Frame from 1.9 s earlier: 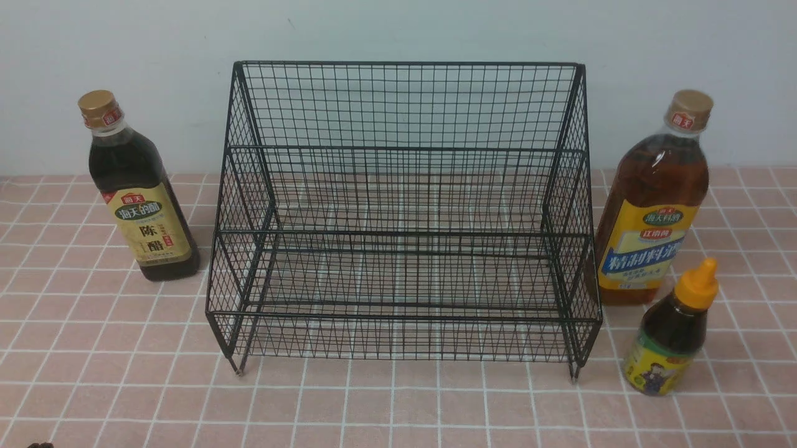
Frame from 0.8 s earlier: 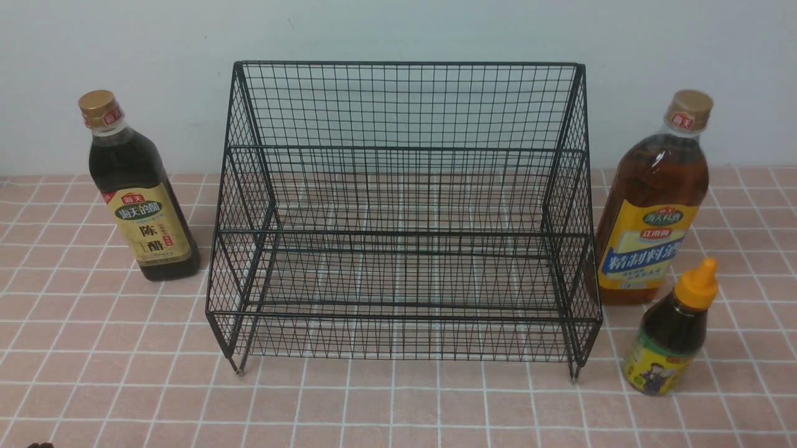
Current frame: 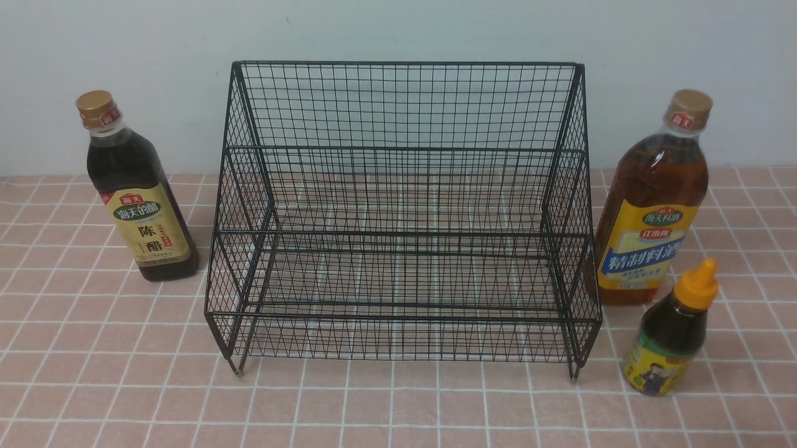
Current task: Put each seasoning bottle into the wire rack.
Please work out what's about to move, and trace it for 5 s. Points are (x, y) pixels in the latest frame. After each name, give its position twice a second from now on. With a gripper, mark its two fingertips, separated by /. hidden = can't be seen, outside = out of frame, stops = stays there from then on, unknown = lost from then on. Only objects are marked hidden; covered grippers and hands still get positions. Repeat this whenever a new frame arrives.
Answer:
dark vinegar bottle: (141, 195) (141, 195) (141, 195) (141, 195) (141, 195) (137, 197) (42, 92) (165, 84) (258, 115) (311, 168) (316, 188)
robot's left gripper: outside outside (40, 106)/(112, 103) (39, 85)/(111, 83) (74, 106)/(138, 102) (93, 96)/(126, 93) outside outside outside (287, 54)/(320, 57) (304, 97)/(334, 101)

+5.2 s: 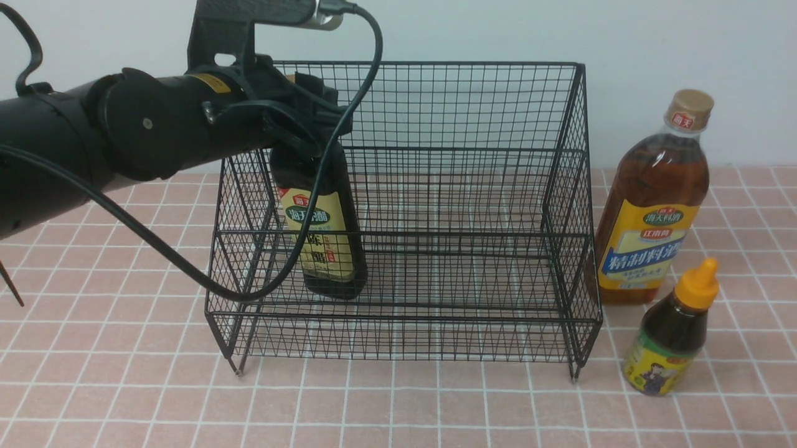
dark vinegar bottle: (318, 197) (330, 197) (337, 198) stops
large amber cooking wine bottle: (654, 208) (654, 208) (654, 208) (654, 208) (654, 208) (654, 208) (655, 208) (666, 178) (689, 111) (653, 76) (562, 84)
robot's left gripper: (305, 94)/(335, 98) (269, 37)/(330, 45) outside (49, 197)/(49, 197) outside outside outside outside stops
robot's right gripper: outside outside outside outside (747, 106)/(748, 106) (704, 101)/(776, 99) (657, 114)/(735, 112) (662, 110)/(699, 108) outside outside outside

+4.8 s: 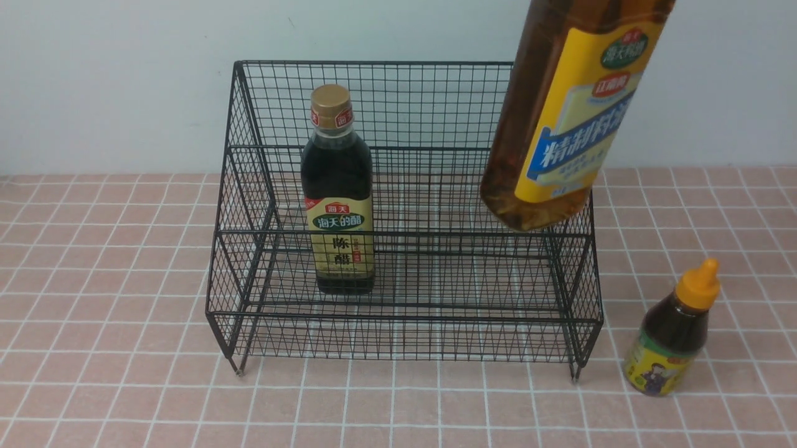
large amber cooking wine bottle: (578, 77) (538, 95) (533, 93) (545, 92) (549, 93) (555, 94) (568, 91) (559, 92) (548, 90) stops
robot's left gripper: outside outside outside outside outside outside outside outside outside (32, 425)/(32, 425) (32, 425)/(32, 425)

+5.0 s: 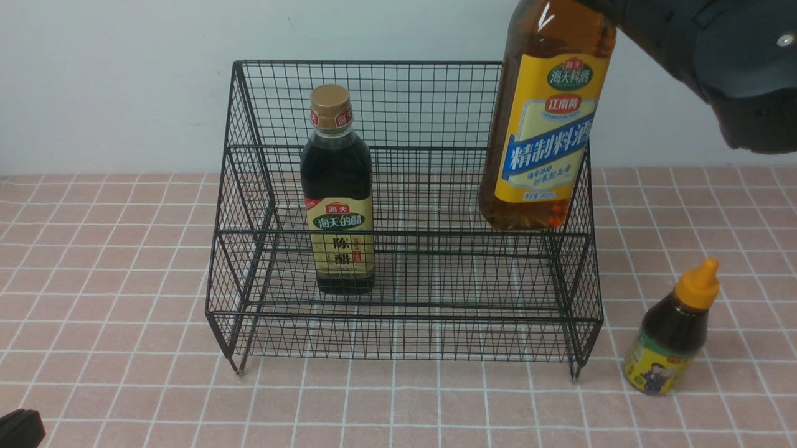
large amber cooking wine bottle: (549, 90) (547, 93) (550, 89) (553, 84) (559, 76) (545, 96) (511, 133) (487, 160) (469, 177) (463, 182) (457, 186)
robot's right gripper: outside outside outside outside outside outside outside (469, 30)/(506, 30) (452, 35)/(498, 35) outside outside

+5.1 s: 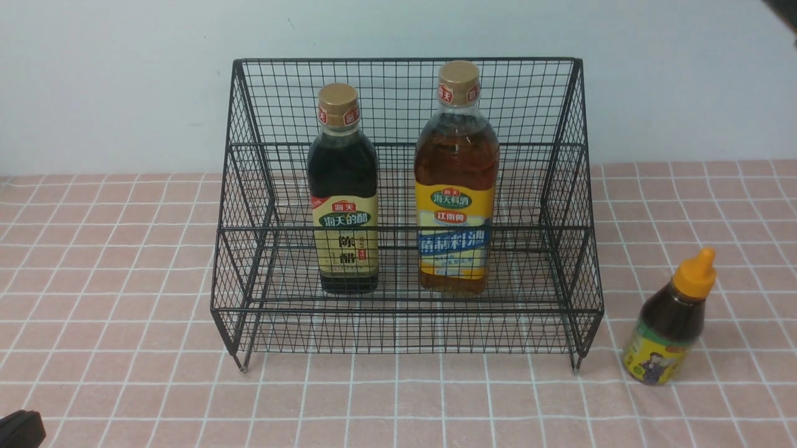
small sauce bottle with orange cap: (669, 322) (669, 322) (669, 322) (669, 322) (669, 322) (669, 322) (724, 218) (656, 206) (557, 218) (544, 245) (542, 276)
robot's right gripper: outside outside outside outside (729, 248)/(784, 243) (669, 270)/(718, 264) (752, 163)/(793, 156) (693, 82)/(731, 72) (562, 141)/(593, 130) (540, 177)/(568, 166) (532, 214)/(559, 205)

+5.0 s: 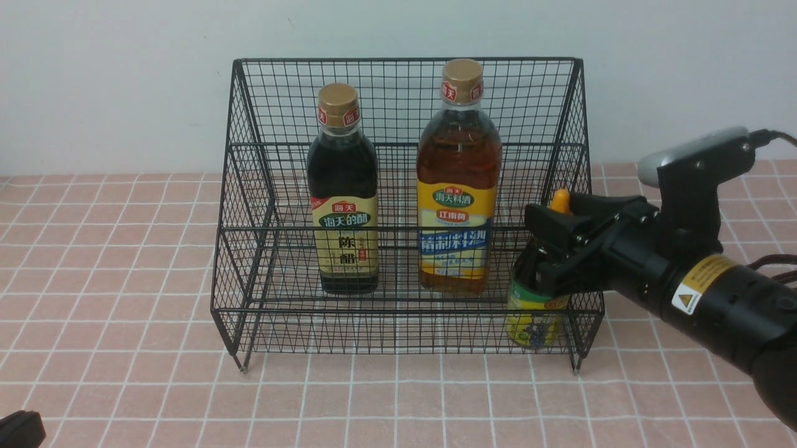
robot's right gripper: (532, 214)/(559, 205) (549, 185)/(600, 168) (791, 169)/(794, 168) outside outside outside outside outside stops

